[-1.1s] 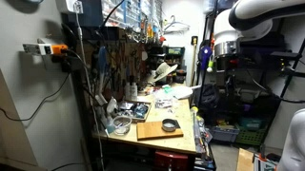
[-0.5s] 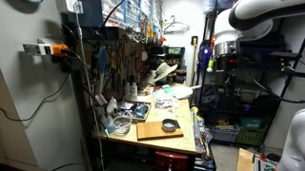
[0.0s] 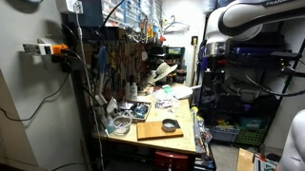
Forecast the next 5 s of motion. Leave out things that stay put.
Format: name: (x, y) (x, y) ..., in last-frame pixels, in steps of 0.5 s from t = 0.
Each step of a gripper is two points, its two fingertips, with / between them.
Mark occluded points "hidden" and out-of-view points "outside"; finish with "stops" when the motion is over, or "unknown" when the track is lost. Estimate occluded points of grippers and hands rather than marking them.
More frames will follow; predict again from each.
gripper: (218, 93)/(209, 96) (200, 96)/(193, 102) (190, 101)/(184, 108) (189, 101)/(184, 108) (181, 102)/(176, 109) (176, 112)/(173, 116) (171, 117)/(169, 120) (168, 122)/(166, 125) (165, 126)/(164, 128) stops

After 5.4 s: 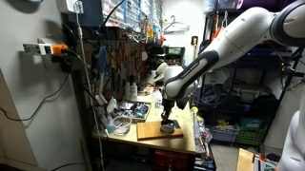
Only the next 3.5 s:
small metal piece: (168, 124) (174, 119) (181, 115) (183, 114) (180, 114) (178, 116) (177, 117) (177, 118)
gripper: (165, 123)/(165, 124) (167, 118)/(167, 119) (177, 113)/(177, 114) (180, 112)/(180, 112) (177, 112)/(177, 112) (175, 115)/(175, 115) (176, 113)/(172, 115) (185, 107)/(177, 112)

